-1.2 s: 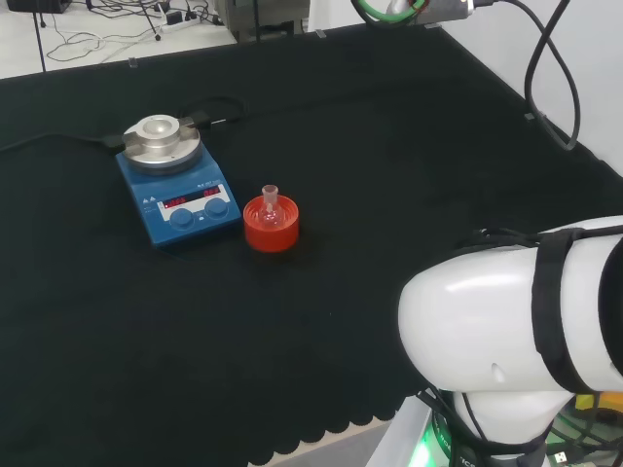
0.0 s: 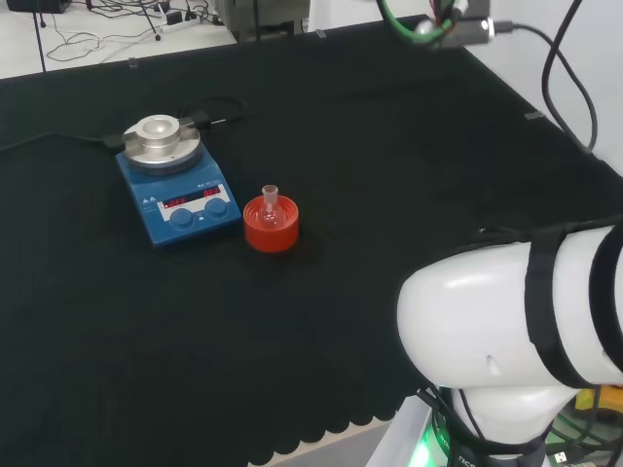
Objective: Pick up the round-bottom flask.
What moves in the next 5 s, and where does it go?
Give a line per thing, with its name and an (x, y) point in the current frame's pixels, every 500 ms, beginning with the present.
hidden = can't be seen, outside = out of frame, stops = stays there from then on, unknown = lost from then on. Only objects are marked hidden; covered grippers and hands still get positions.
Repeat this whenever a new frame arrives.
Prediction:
robot's hand: outside (380, 20) (353, 76) (319, 130) (283, 152) (277, 169) (266, 190) (260, 190) (270, 188) (267, 193) (276, 192)

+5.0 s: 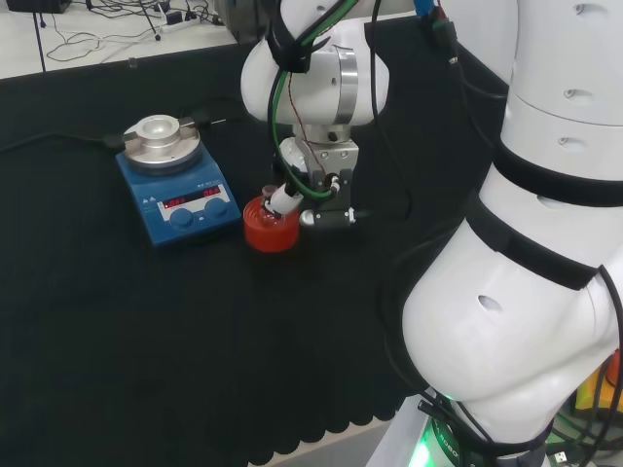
clear glass round-bottom flask: (272, 209) (272, 209) (272, 209) (272, 209) (272, 209) (272, 209) (272, 209) (272, 209) (272, 208) (274, 202) (275, 177)
robot's hand: (276, 192) (271, 194) (269, 196) (276, 198) (275, 197) (272, 192) (277, 188) (277, 194) (277, 192) (282, 189) (283, 167)

